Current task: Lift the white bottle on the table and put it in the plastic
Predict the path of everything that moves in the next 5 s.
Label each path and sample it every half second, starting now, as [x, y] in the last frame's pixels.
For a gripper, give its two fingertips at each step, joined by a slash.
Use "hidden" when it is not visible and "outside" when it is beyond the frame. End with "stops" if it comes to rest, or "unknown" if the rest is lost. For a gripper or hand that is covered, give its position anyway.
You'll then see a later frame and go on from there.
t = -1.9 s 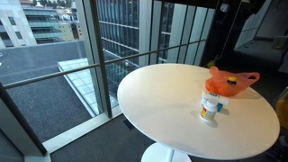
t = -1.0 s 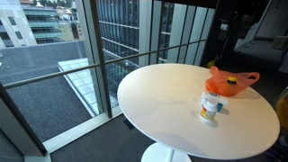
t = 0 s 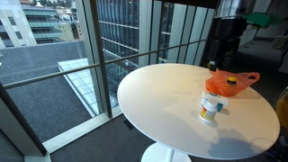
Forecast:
white bottle with yellow label: [209, 111] [209, 111] [209, 111] [209, 111] [209, 111] [209, 111] [209, 111] [208, 109] [207, 104] [208, 92] [210, 76]
gripper: [226, 66]/[214, 70] [224, 74]/[211, 79] [225, 77]/[213, 82] [230, 85]/[219, 92] [227, 95]/[216, 102] [223, 99]/[213, 106] [220, 101]/[213, 107] [217, 102]/[213, 105] [216, 99]/[212, 102] [215, 85]/[210, 88] [218, 69]/[213, 70]

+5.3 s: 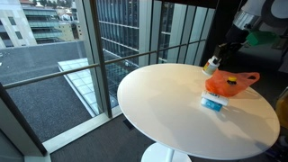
white bottle with yellow label: [211, 66] [216, 61] [222, 60] [226, 61] [227, 65] [227, 68] [227, 71] [226, 74] [225, 76] [224, 80] [224, 83]
gripper: [221, 63]/[215, 63] [226, 58]/[220, 58] [232, 55]/[226, 55] [237, 57]/[231, 58] [239, 61]/[232, 62] [237, 65]/[230, 65] [236, 67]/[230, 67] [235, 69]/[228, 69] [232, 72]/[226, 73] [231, 75]/[225, 76] [231, 78]/[225, 79]

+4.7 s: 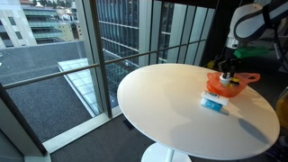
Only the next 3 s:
gripper: [231, 77]/[225, 78] [231, 79]/[224, 80] [232, 78]/[223, 80] [233, 76]/[219, 78] [236, 71]/[222, 75] [247, 65]/[235, 70] [252, 54]/[243, 59]

